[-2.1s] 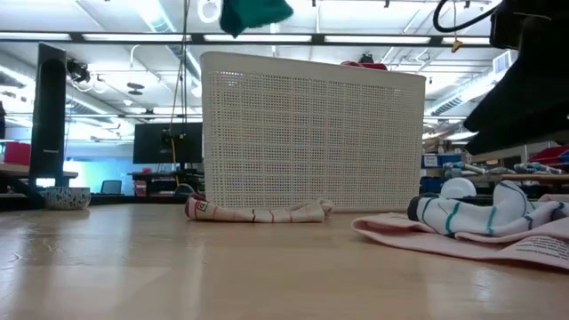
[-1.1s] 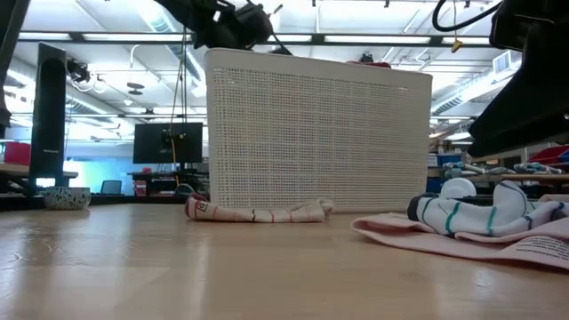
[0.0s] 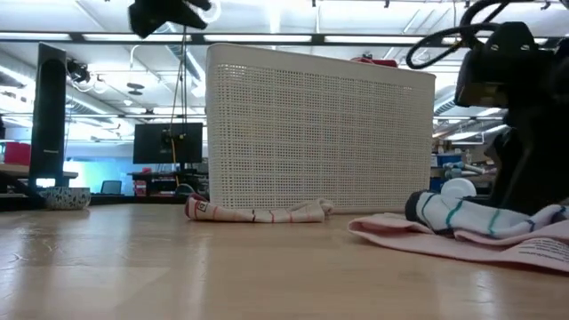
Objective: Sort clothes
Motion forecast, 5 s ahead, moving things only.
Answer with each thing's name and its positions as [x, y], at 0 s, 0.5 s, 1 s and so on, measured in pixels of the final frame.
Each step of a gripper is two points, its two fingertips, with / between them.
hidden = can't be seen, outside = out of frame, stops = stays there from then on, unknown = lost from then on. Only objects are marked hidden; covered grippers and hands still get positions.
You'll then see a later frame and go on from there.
white sock with teal stripes: [484, 218] [493, 163] [485, 130] [479, 200] [472, 182] [466, 164] [446, 141] [371, 97] [333, 87] hidden hidden
pink garment: [478, 238] [480, 208] [483, 196] [478, 231] [477, 229] stops
robot's left gripper: [207, 26]/[211, 9] [161, 59]/[163, 39] [151, 91]/[151, 67] [147, 89]/[147, 65] [149, 86]/[148, 61] [149, 86]/[149, 61] [149, 86]/[149, 61] [149, 108]/[149, 87] [155, 131]/[154, 110] [185, 175]/[188, 169] [209, 219]/[212, 220]
robot's right gripper: [499, 223]/[484, 224] [481, 126]/[481, 126] [479, 87]/[475, 91] [523, 127]/[511, 133] [485, 181]/[479, 186] [484, 173]/[484, 173] [450, 64]/[450, 64] outside [336, 62]/[340, 64] [334, 72]/[345, 81] [329, 44]/[337, 59]

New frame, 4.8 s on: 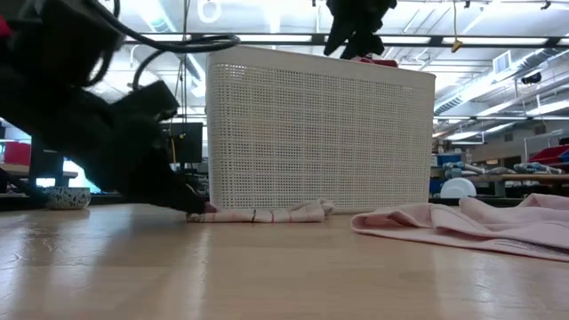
cream sock with red stripes: [259, 213] [262, 212] [200, 156] [207, 59] hidden hidden hidden hidden hidden hidden hidden
pink garment: [476, 227] [476, 227] [476, 227] [476, 227] [476, 227] [476, 227] [476, 227] [469, 227] [455, 222] [462, 102] [363, 5]
robot's left gripper: [198, 207]/[203, 208] [203, 204]/[203, 204] [166, 107]/[166, 107] outside outside [226, 63]/[231, 63] [226, 43]/[232, 40] [206, 3]/outside [167, 29]/[167, 16] [163, 79]/[161, 69] [188, 109]/[186, 100]
robot's right gripper: [327, 53]/[337, 67] [365, 36]/[371, 48] [438, 24]/[442, 38] [493, 117]/[495, 129] [494, 140]/[491, 156] [489, 139]/[484, 157] [504, 135]/[495, 155] [548, 206]/[528, 206] [484, 224]/[481, 222] [429, 33]/[429, 33] outside

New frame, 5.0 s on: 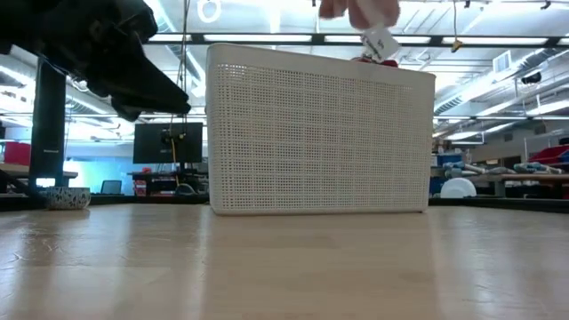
robot's left gripper: [188, 109]/[186, 100] [193, 114]/[191, 105] [192, 116]/[189, 108] [192, 115]/[190, 107] [191, 118]/[189, 110] [190, 118]/[185, 113] [182, 118]/[173, 109] [164, 99]/[156, 91] [143, 81]/[132, 72] [144, 73]/[133, 64] [145, 64]/[133, 54]
robot's right gripper: outside [308, 60]/[308, 60] [298, 144]/[303, 146] [312, 74]/[318, 81] [335, 4]/[342, 18] outside [482, 39]/[470, 61] [487, 59]/[474, 83] [487, 51]/[472, 76] [478, 50]/[464, 72] [471, 91]/[455, 106]

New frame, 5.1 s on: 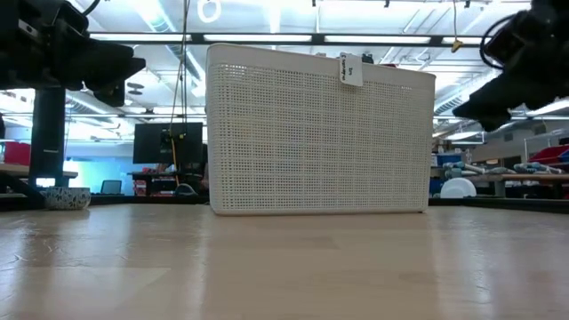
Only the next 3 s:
robot's right gripper: [468, 97]/[452, 112] [443, 109]/[434, 119] [450, 116]/[438, 126] [450, 122]/[436, 123] [454, 154]/[441, 157] stops

